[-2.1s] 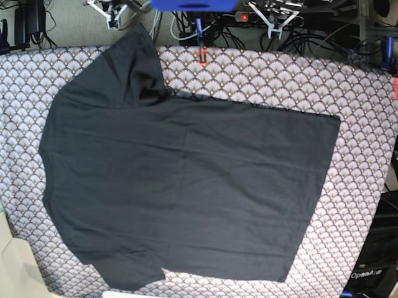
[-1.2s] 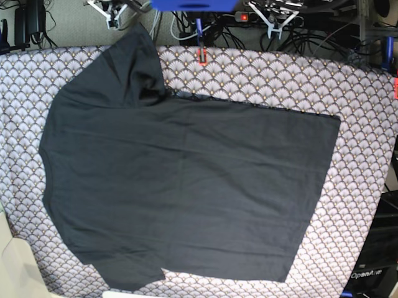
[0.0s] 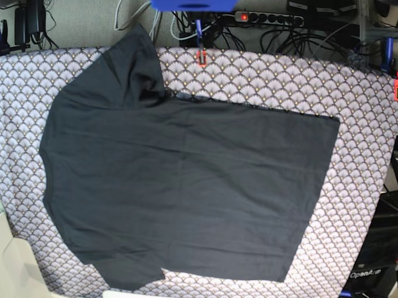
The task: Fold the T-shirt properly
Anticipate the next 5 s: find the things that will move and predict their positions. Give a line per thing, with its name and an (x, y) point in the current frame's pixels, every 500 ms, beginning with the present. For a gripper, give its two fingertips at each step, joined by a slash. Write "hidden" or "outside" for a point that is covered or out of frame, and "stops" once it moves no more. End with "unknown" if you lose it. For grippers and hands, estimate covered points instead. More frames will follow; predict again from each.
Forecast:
robot's left gripper: outside (326, 82)/(326, 82) (330, 107)/(330, 107) (344, 115)/(330, 115) (348, 118)/(334, 118) (349, 118)/(335, 118) (357, 123)/(344, 124) (344, 126)/(344, 126) (340, 128)/(339, 128) (341, 127)/(328, 131) (339, 124)/(326, 129)
robot's right gripper: outside (98, 53)/(97, 53) (109, 60)/(98, 63) (99, 75)/(86, 77) (97, 67)/(85, 66) (115, 65)/(103, 64) (115, 68)/(114, 68) (110, 70)/(110, 70) stops

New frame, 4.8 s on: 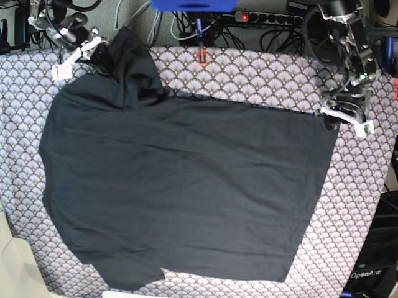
dark grey T-shirt: (177, 176) (177, 176) (177, 179) (173, 201) (170, 211) (169, 214) stops
robot's left gripper: (339, 123)/(326, 128) (328, 127)/(327, 128) (330, 135)/(329, 135) (332, 173)/(331, 173) (319, 199)/(318, 200) (312, 210)/(311, 211) (318, 231)/(317, 231) (309, 236)/(308, 236) (317, 223)/(302, 228) (320, 192)/(303, 195) (321, 184)/(305, 186)
robot's right gripper: (112, 70)/(111, 70) (112, 70)/(111, 70) (86, 91)/(85, 92) (67, 149)/(66, 149) (69, 190)/(69, 190) (86, 200)/(85, 200) (87, 213)/(87, 213) (88, 217)/(87, 217) (90, 214)/(79, 216) (64, 177)/(54, 179) (55, 159)/(38, 162)

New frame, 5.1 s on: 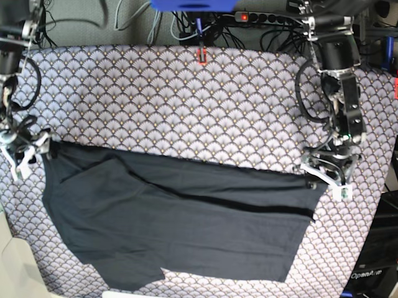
dark grey T-shirt: (169, 216) (169, 216) (169, 216) (169, 216) (169, 216) (169, 216) (169, 214) (173, 201) (182, 174) (181, 148) (180, 139)
robot's left gripper: (322, 184)/(305, 186) (322, 183)/(306, 186) (333, 173)/(317, 178) (326, 185)/(312, 191) (327, 185)/(312, 191) (322, 185)/(309, 191) (313, 185)/(312, 185) (322, 166)/(321, 166) (340, 129)/(339, 130) (338, 96)/(337, 97) (342, 86)/(341, 86)
robot's right gripper: (57, 156)/(39, 160) (67, 150)/(49, 154) (62, 149)/(44, 151) (64, 149)/(46, 151) (65, 149)/(47, 151) (65, 146)/(47, 148) (57, 144)/(55, 144) (58, 129)/(57, 129) (63, 100)/(61, 101) (47, 70)/(45, 71) (47, 66)/(46, 66)

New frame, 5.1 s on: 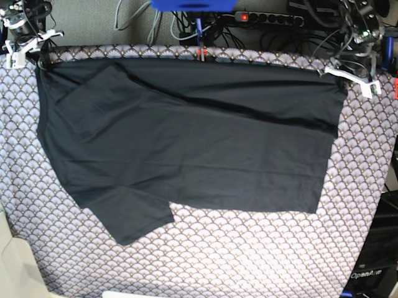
robot's left gripper: (342, 86)/(341, 87) (353, 84)/(338, 90) (362, 88)/(347, 94) (386, 114)/(371, 121) (359, 187)/(342, 191) (351, 195)/(332, 197) (354, 180)/(335, 182) (337, 201)/(319, 203) (326, 206)/(306, 213) (318, 200)/(298, 208) (309, 202)/(308, 202)
robot's right gripper: (47, 66)/(46, 66) (46, 67)/(30, 67) (27, 66)/(11, 64) (31, 99)/(11, 99) (58, 181)/(39, 182) (79, 196)/(62, 197) (75, 183)/(59, 183) (71, 183)/(70, 183) stops

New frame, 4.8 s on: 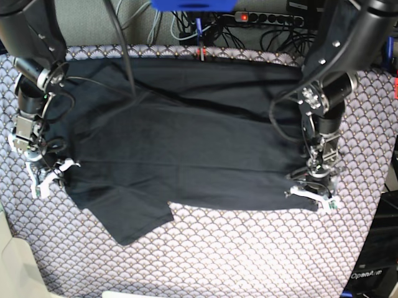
dark grey T-shirt: (179, 138) (179, 137) (181, 131) (181, 117) (182, 105) (182, 102) (182, 99) (181, 96) (180, 94) stops
robot's left gripper: (310, 201)/(309, 201) (307, 204)/(306, 204) (321, 191)/(320, 192) (335, 165)/(334, 165) (333, 144)/(332, 144) (337, 134)/(336, 135) (338, 119)/(337, 119) (336, 109)/(335, 109) (342, 103)/(328, 105) (342, 101)/(327, 103) (341, 97)/(327, 99)
robot's right gripper: (71, 181)/(69, 181) (64, 172)/(62, 172) (55, 164)/(54, 164) (45, 137)/(44, 137) (53, 103)/(51, 104) (49, 97)/(47, 98) (43, 85)/(42, 85) (41, 74)/(40, 74) (42, 76)/(41, 76) (46, 77)/(42, 77) (46, 81)/(41, 81)

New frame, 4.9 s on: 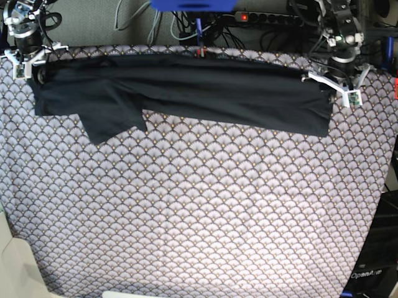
robot's left gripper: (342, 99)/(327, 101) (348, 98)/(321, 101) (342, 101)/(312, 104) (342, 101)/(312, 104) (342, 101)/(312, 104) (342, 101)/(312, 104) (342, 101)/(312, 104) (345, 107)/(314, 110) (359, 112)/(328, 118) stops
robot's right gripper: (46, 81)/(41, 81) (40, 84)/(35, 84) (36, 86)/(31, 86) (35, 87)/(30, 87) (40, 89)/(35, 89) (38, 89)/(31, 89) (38, 90)/(31, 89) (31, 98)/(24, 99) (54, 126)/(44, 128) (86, 129)/(71, 132) (96, 130)/(82, 133)

